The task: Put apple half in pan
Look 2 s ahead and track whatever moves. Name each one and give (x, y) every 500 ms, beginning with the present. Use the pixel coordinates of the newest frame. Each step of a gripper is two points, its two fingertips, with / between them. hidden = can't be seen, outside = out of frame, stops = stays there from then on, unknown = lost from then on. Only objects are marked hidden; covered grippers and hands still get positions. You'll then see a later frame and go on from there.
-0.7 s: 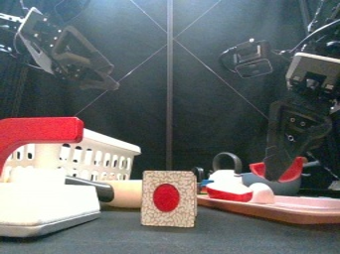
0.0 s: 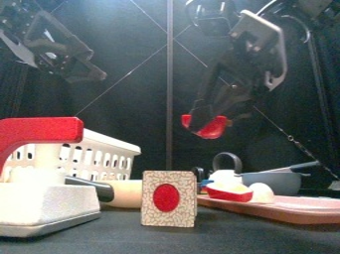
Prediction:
red toy apple half: (206, 126) (163, 137) (137, 154) (133, 179) (150, 185)
left gripper: (92, 54)/(105, 77) (87, 59)/(103, 80) (83, 62)/(101, 81) (81, 62)/(100, 80) (84, 58)/(103, 76)
right gripper: (193, 131)/(207, 130) (149, 143)/(163, 142) (123, 151)/(141, 151) (124, 152)/(151, 154) (133, 156)/(160, 156)

